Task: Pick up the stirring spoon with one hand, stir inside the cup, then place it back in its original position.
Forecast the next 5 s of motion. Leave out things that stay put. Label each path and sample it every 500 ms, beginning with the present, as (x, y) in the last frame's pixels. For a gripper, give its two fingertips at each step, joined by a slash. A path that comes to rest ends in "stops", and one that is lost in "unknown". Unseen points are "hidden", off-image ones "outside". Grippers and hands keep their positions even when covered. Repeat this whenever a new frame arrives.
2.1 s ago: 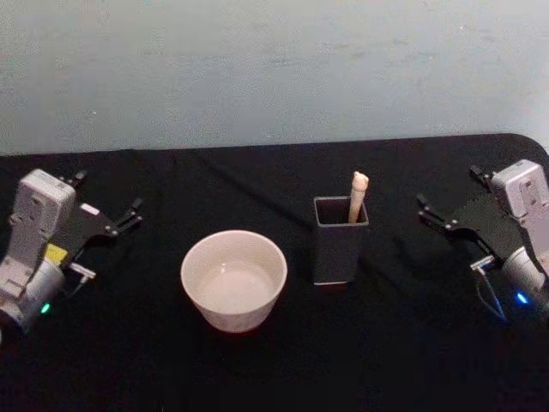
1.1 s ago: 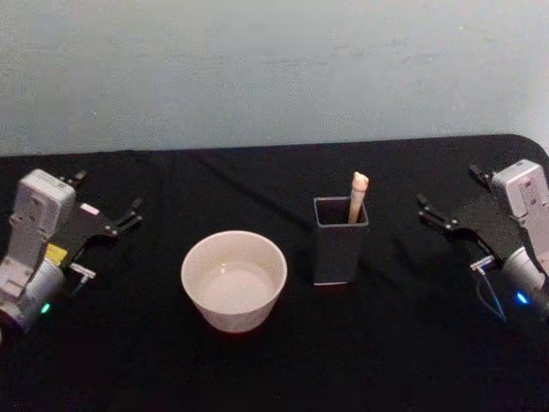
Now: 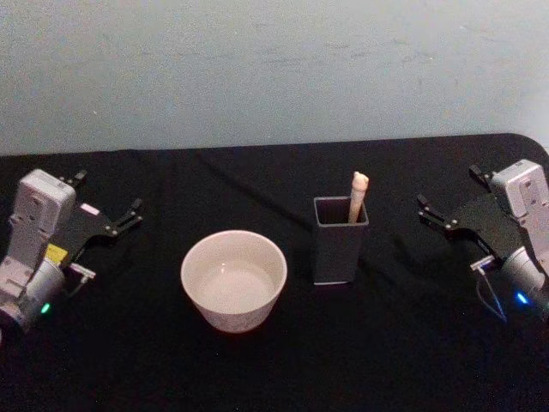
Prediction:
metal spoon with cream handle: (352, 223) (352, 223) (352, 223) (352, 223) (352, 223) (352, 223) (352, 223) (352, 222) (349, 221) (352, 195) (352, 153)
robot's right gripper: (424, 199)/(473, 171) (420, 194)/(469, 168) (394, 208)/(436, 184) (360, 209)/(399, 184) (341, 196)/(380, 171) (334, 193)/(373, 167) (337, 190)/(370, 168) (347, 184)/(361, 175) (348, 184)/(356, 178) (351, 157)/(360, 150) (364, 106)/(374, 100)

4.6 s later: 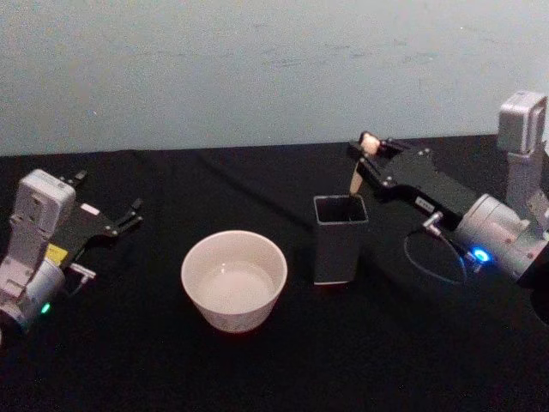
metal spoon with cream handle: (353, 188) (352, 144) (292, 167) (252, 216) (246, 227) (241, 238) (240, 243) (258, 246) (243, 276) (230, 254) (243, 238)
robot's right gripper: (355, 147)/(364, 140) (360, 99)/(370, 93) (295, 122)/(304, 115) (249, 178)/(257, 169) (234, 201)/(241, 191) (230, 208)/(237, 198) (231, 210)/(238, 199) (250, 214)/(257, 203) (233, 246)/(239, 233) (217, 221)/(224, 209) (233, 205)/(240, 195)

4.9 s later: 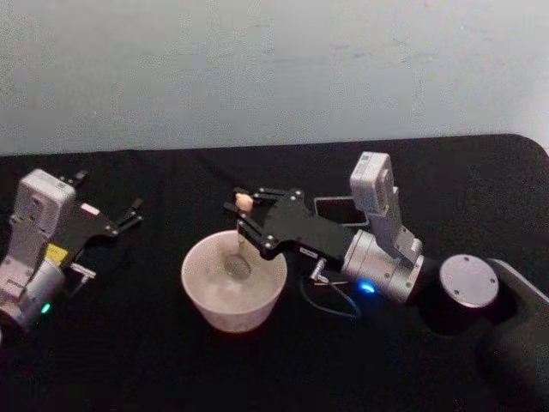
metal spoon with cream handle: (239, 238) (257, 240) (241, 243) (225, 246) (234, 237) (251, 231) (255, 253) (229, 265) (230, 253) (239, 237) (257, 242)
robot's right gripper: (230, 206)/(237, 195) (248, 207)/(255, 197) (239, 236)/(245, 225) (211, 224)/(218, 213) (224, 202)/(231, 192) (240, 197)/(247, 187) (250, 217)/(257, 206) (216, 238)/(223, 226) (211, 208)/(218, 197) (228, 201)/(235, 191) (248, 206)/(255, 196)

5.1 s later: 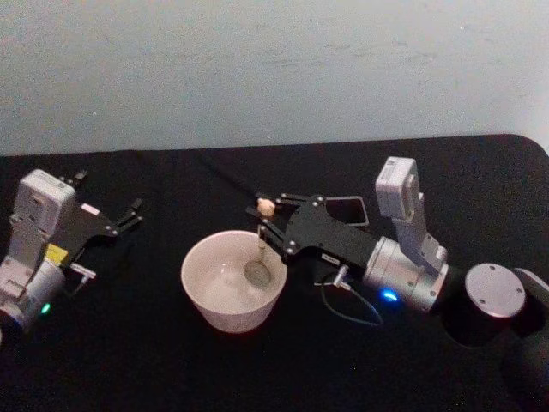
metal spoon with cream handle: (261, 244) (239, 255) (224, 261) (239, 248) (251, 225) (280, 187) (326, 159) (351, 162) (351, 180) (346, 199) (342, 217)
robot's right gripper: (252, 211)/(259, 201) (231, 238)/(237, 227) (211, 224)/(218, 213) (233, 209)/(240, 199) (239, 200)/(246, 190) (271, 151)/(278, 139) (331, 114)/(340, 102) (354, 123)/(363, 112) (349, 142)/(357, 132) (346, 159)/(355, 152) (339, 178)/(348, 172)

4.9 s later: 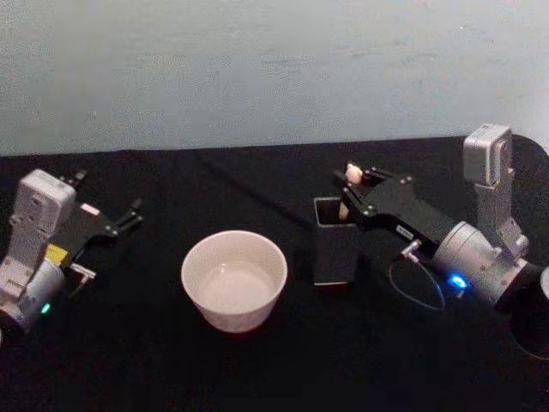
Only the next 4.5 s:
metal spoon with cream handle: (342, 215) (341, 225) (341, 225) (345, 225) stops
robot's right gripper: (340, 175)/(349, 169) (338, 188)/(347, 181) (338, 188)/(348, 181) (327, 193)/(355, 173) (322, 198)/(362, 169) (374, 118)/(424, 98) (380, 190)/(427, 173) (378, 197)/(424, 179) stops

